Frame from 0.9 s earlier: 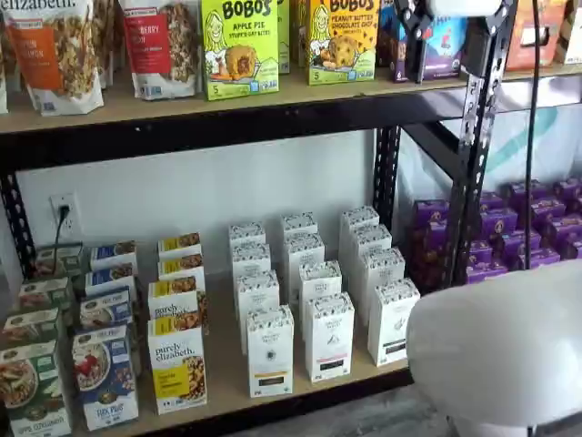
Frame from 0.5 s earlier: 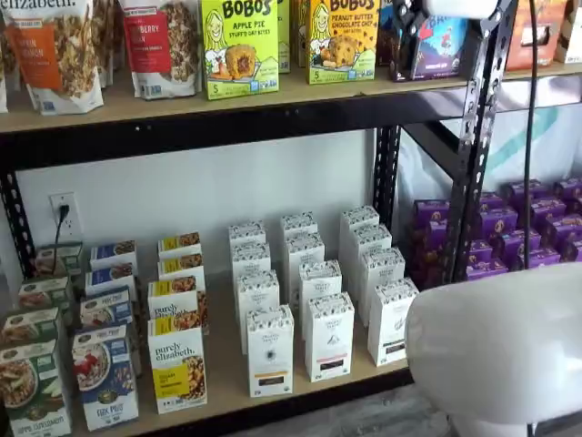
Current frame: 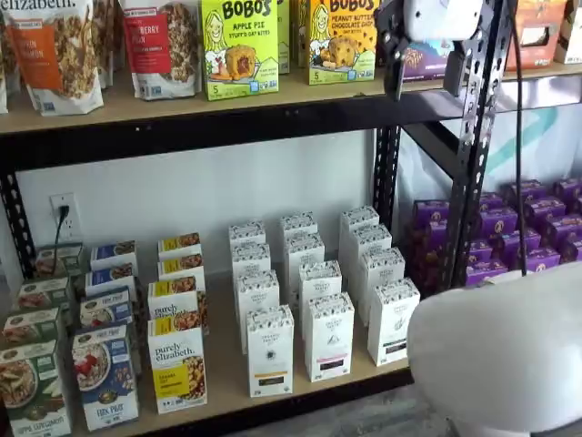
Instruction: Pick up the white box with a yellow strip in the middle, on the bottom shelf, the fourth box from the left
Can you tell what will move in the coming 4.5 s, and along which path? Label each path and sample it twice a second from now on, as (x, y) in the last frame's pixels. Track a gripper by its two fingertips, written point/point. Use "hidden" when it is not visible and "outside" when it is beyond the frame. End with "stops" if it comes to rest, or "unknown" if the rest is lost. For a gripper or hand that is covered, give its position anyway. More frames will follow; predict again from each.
gripper: (394, 92)/(449, 89) (370, 123)/(422, 119) (348, 169)/(397, 164) (328, 215)/(375, 205) (305, 242)/(350, 230) (290, 255)/(332, 243) (281, 265)/(321, 257) (277, 286)/(315, 277) (272, 306)/(309, 297) (267, 314)/(303, 305)

